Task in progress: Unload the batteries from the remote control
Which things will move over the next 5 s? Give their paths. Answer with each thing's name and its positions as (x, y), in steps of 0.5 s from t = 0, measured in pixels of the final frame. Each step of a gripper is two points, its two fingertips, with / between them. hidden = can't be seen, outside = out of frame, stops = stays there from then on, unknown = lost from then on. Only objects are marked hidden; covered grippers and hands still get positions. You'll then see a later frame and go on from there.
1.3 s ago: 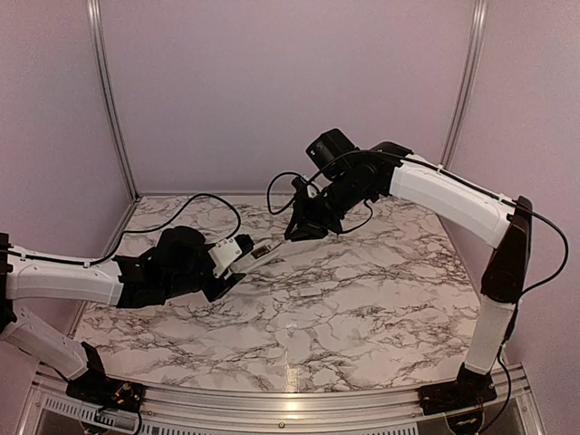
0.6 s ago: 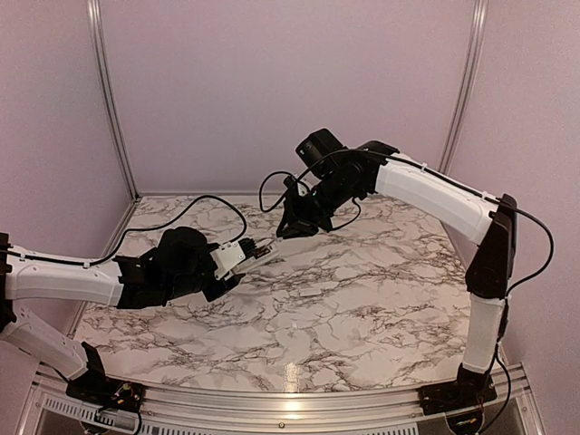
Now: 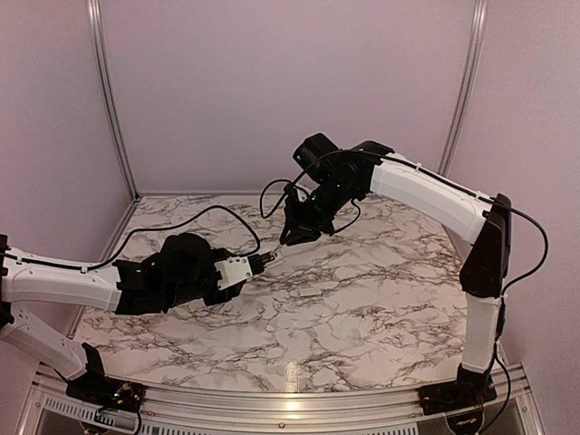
white remote control: (253, 263) (249, 257) (248, 266) (250, 265) (252, 249) (257, 258) (258, 277) (253, 294) (244, 306) stops
clear-handled screwdriver: (286, 240) (283, 241) (282, 247) (299, 274) (316, 280) (321, 239) (330, 220) (339, 195) (351, 171) (361, 172) (364, 171)
black battery: (265, 258) (260, 252) (261, 262) (277, 323) (305, 407) (314, 404) stops
robot's left gripper: (237, 258)/(244, 279) (234, 250)/(238, 271) (235, 253)/(233, 272) (241, 261)/(236, 278) (232, 243)/(233, 261) (236, 254)/(240, 274) (238, 275)/(248, 294) (230, 300)/(244, 315) (224, 313)/(239, 324) (224, 312)/(240, 324) (220, 296)/(249, 314)
robot's right gripper: (282, 243)/(285, 243) (279, 245)/(282, 245) (279, 251)/(282, 252) (287, 271)/(290, 271) (318, 294)/(321, 294) (315, 237)/(318, 238) (320, 228)/(323, 229) (335, 188)/(339, 189) (346, 170)/(350, 171) (358, 171)/(361, 172) (361, 174)/(365, 174)

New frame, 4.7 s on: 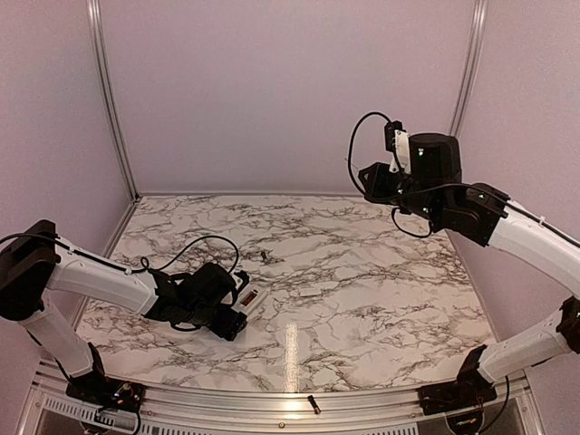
clear-handled screwdriver: (364, 172) (364, 169) (343, 149) (313, 140) (296, 142) (248, 154) (206, 229) (203, 274) (200, 282) (203, 278) (204, 276)
robot's left gripper: (222, 309)/(245, 325) (218, 258)/(251, 275) (222, 172)/(247, 169) (262, 135)/(269, 120) (272, 116)/(272, 115) (233, 129)/(233, 128) (187, 212)/(188, 211) (191, 251)/(193, 249) (176, 265)/(197, 253) (146, 227)/(176, 218) (118, 175)/(151, 169)
robot's right gripper: (361, 174)/(364, 174) (361, 172)/(365, 172) (344, 153)/(347, 154) (309, 128)/(311, 129) (289, 141)/(290, 141) (293, 148)/(317, 152) (319, 163)/(348, 169) (312, 178)/(342, 183) (312, 178)/(342, 183) (319, 165)/(351, 171) (325, 147)/(359, 154)

